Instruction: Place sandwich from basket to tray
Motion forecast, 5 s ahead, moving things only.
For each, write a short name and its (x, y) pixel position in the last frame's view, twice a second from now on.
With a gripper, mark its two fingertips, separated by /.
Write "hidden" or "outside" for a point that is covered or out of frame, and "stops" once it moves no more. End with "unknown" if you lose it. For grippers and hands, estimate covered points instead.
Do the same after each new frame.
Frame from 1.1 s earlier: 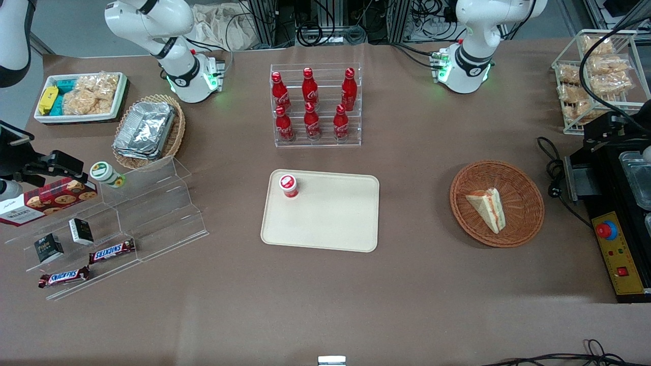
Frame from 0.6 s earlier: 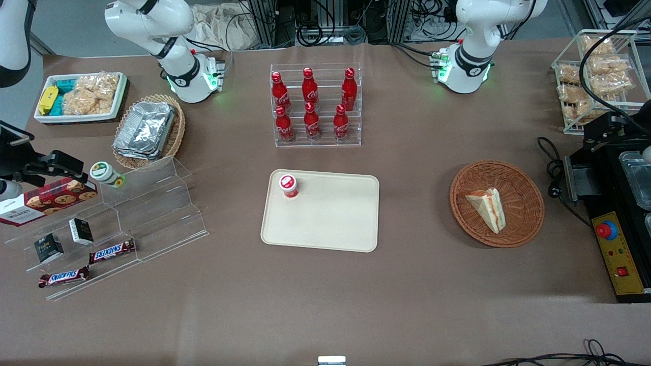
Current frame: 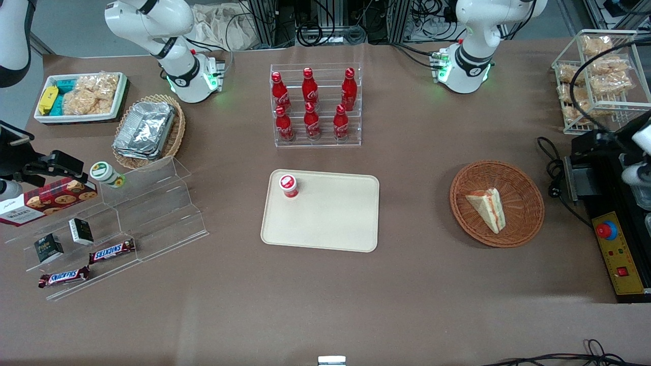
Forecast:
triangular sandwich: (488, 208) (488, 208) (488, 208) (488, 208) (490, 208) (495, 207) (498, 205) (448, 197) (398, 190) (351, 183) hidden
gripper: (573, 161)/(620, 166) (535, 200)/(570, 195) (503, 214)/(529, 200) (490, 214)/(514, 201) (486, 215)/(509, 202) (487, 213)/(497, 207) (498, 206)/(503, 203) (490, 162)/(496, 161) (404, 129)/(411, 129) (345, 177)/(351, 178) (348, 216)/(353, 216)

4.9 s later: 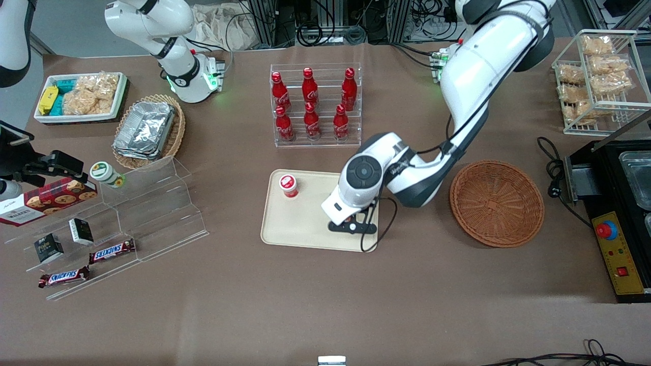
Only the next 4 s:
gripper: (347, 209)/(352, 210) (344, 220)/(358, 221) (338, 222)/(365, 223) (361, 214)/(395, 212) (443, 204)/(483, 199) (486, 177)/(528, 175) (497, 159)/(539, 156) (514, 158)/(558, 157) (550, 156)/(595, 154)

